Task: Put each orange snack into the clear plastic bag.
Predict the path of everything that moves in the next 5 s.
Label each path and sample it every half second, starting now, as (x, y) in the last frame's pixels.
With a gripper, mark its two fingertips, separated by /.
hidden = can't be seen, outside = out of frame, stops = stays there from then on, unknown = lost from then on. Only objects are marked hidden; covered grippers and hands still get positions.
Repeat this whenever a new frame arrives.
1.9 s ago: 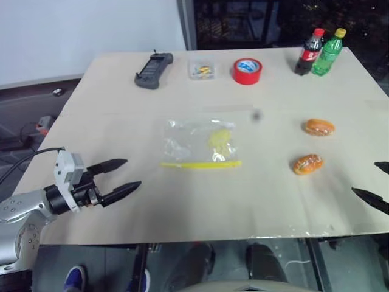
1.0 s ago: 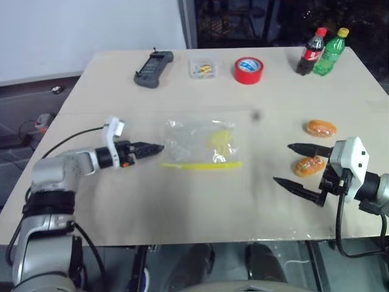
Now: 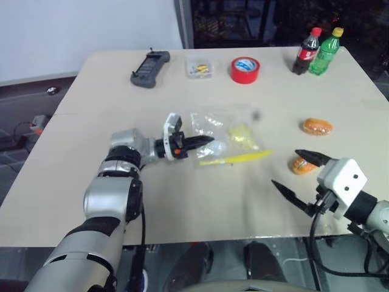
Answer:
clear plastic bag with yellow zipper: (229, 136) (227, 125) (226, 114) (228, 106) (223, 105) (221, 106) (217, 109) (217, 112) (216, 115) stops
orange bread snack: (317, 127) (313, 125) (308, 123) hidden (305, 120) stops
orange bread snack with toppings: (305, 164) (301, 162) (296, 160) (296, 160) (294, 159) (294, 158) (295, 159) (293, 158) hidden (292, 158) hidden
left gripper: (213, 138)/(215, 139) (211, 127)/(212, 128) (208, 115)/(210, 117) (200, 112)/(209, 125) (211, 110)/(220, 127) (214, 114)/(222, 128) (204, 114)/(207, 118) (199, 112)/(202, 115) (202, 115)/(205, 118) stops
right gripper: (295, 151)/(271, 179) (276, 128)/(262, 147) (257, 104)/(253, 114) (252, 93)/(249, 97) (238, 94)/(235, 97) (235, 94)/(232, 97) (238, 103)/(236, 105) (239, 107)/(238, 110) (220, 108)/(218, 110) (220, 110)/(218, 112) (219, 113)/(218, 115)

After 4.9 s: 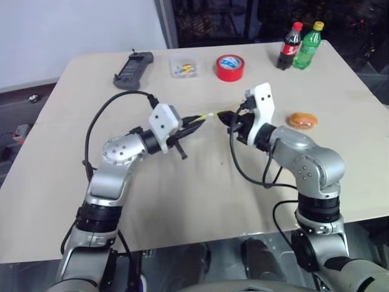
clear plastic bag with yellow zipper: (215, 115) (215, 117) (216, 118) (215, 120) (207, 121) (198, 120) (200, 118) (202, 117) (205, 117) (206, 115) (208, 114)
left gripper: (202, 116)/(205, 119) (200, 120)/(203, 123) (197, 124)/(200, 127) (195, 128)/(198, 131) (196, 135)/(200, 138) (198, 144)/(200, 147) (198, 146)/(200, 149) (195, 139)/(197, 142) (192, 132)/(194, 135) (193, 129)/(195, 131) (193, 126)/(195, 129)
right gripper: (218, 113)/(217, 114) (221, 117)/(220, 119) (224, 122)/(223, 124) (224, 125)/(222, 127) (215, 121)/(214, 123) (207, 122)/(205, 125) (199, 121)/(197, 125) (219, 115)/(212, 129) (239, 109)/(227, 134) (287, 109)/(272, 130) (304, 113)/(293, 128)

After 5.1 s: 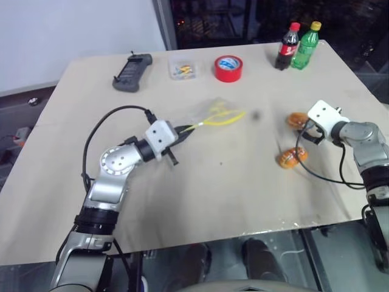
clear plastic bag with yellow zipper: (208, 114) (208, 116) (206, 114) (204, 119) (194, 125) (195, 129) (203, 133) (205, 132) (205, 130) (203, 136) (198, 137)
orange bread snack: (301, 121) (297, 114) (257, 119) (227, 123) (218, 120) (216, 119) (213, 123) (219, 120) (218, 123) (218, 131) (215, 137)
left gripper: (193, 125)/(195, 128) (190, 126)/(193, 129) (196, 133)/(198, 136) (199, 142)/(202, 146) (202, 151)/(204, 154) (204, 153)/(206, 157) (213, 149)/(214, 153) (216, 150)/(217, 155) (213, 140)/(215, 144) (200, 137)/(202, 141) (185, 131)/(189, 136)
right gripper: (306, 114)/(295, 128) (298, 112)/(295, 119) (259, 116)/(256, 122) (230, 121)/(227, 127) (219, 121)/(216, 125) (221, 116)/(217, 124) (219, 119)/(216, 128) (227, 116)/(219, 128) (228, 113)/(217, 133) (227, 121)/(217, 141) (225, 127)/(216, 146)

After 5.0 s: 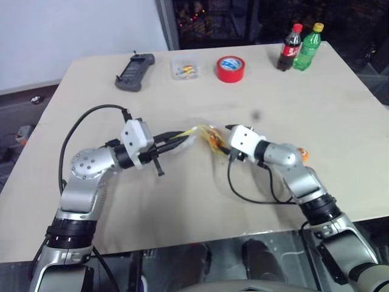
clear plastic bag with yellow zipper: (198, 137) (206, 123) (214, 122) (215, 127) (212, 128) (210, 129) stops
orange bread snack: (215, 137) (227, 117) (237, 121) (238, 131) (234, 134) (232, 134) stops
orange bread snack with toppings: (294, 158) (294, 157) (294, 157) hidden (297, 160) (292, 159) (280, 159) (275, 161) (277, 161) (271, 160) (244, 155)
left gripper: (185, 131)/(189, 136) (191, 114)/(194, 119) (194, 122)/(197, 125) (194, 133)/(195, 137) stops
right gripper: (225, 127)/(216, 146) (241, 107)/(236, 116) (253, 111)/(250, 115) (272, 129)/(262, 139) (293, 149)/(282, 156) (293, 156)/(286, 160) (282, 153)/(278, 160) (276, 146)/(272, 152) (278, 151)/(270, 157) (275, 155)/(268, 161) (248, 148)/(244, 154)

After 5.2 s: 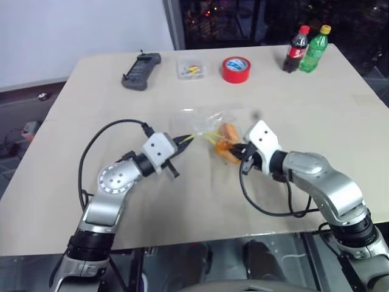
clear plastic bag with yellow zipper: (208, 129) (204, 132) (195, 134) (192, 136) (193, 134) (196, 130) (200, 123) (215, 104) (225, 113) (227, 124) (230, 128)
orange bread snack: (229, 134) (223, 130) (215, 130) (208, 130) (202, 129) (196, 127) (195, 122) (215, 108) (226, 115) (226, 125) hidden
orange bread snack with toppings: (229, 153) (222, 147) (217, 143) (210, 144) (205, 142) (206, 136) (212, 127) (235, 107) (245, 113) (243, 124) hidden
left gripper: (192, 135)/(194, 138) (193, 145)/(195, 148) (192, 153)/(195, 156) (192, 157)/(194, 160) (188, 148)/(191, 151) (181, 133)/(184, 136) (178, 116)/(181, 119) (188, 90)/(192, 94) (200, 100)/(203, 103) (206, 121)/(208, 125) (208, 124)/(210, 127)
right gripper: (233, 145)/(229, 150) (228, 140)/(224, 145) (221, 138)/(218, 141) (212, 138)/(209, 142) (212, 136)/(209, 143) (221, 129)/(216, 142) (233, 117)/(227, 133) (254, 84)/(252, 93) (256, 92)/(254, 102) (231, 106)/(226, 124) (214, 116)/(214, 127)

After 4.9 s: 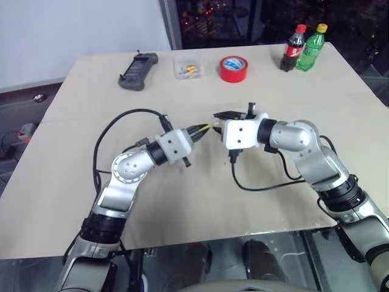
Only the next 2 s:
clear plastic bag with yellow zipper: (230, 128) (230, 127) (231, 113) (240, 116) (243, 150)
orange bread snack: hidden (231, 125) (228, 118) (240, 121) (246, 143)
orange bread snack with toppings: hidden (248, 123) (247, 117) (260, 120) (264, 141)
left gripper: (208, 124)/(210, 127) (207, 124)/(208, 127) (203, 99)/(205, 103) (204, 100)/(209, 111) (198, 150)/(205, 170)
right gripper: (213, 115)/(213, 128) (217, 121)/(217, 126) (277, 97)/(275, 102) (290, 105)/(285, 117) (291, 150)/(281, 172)

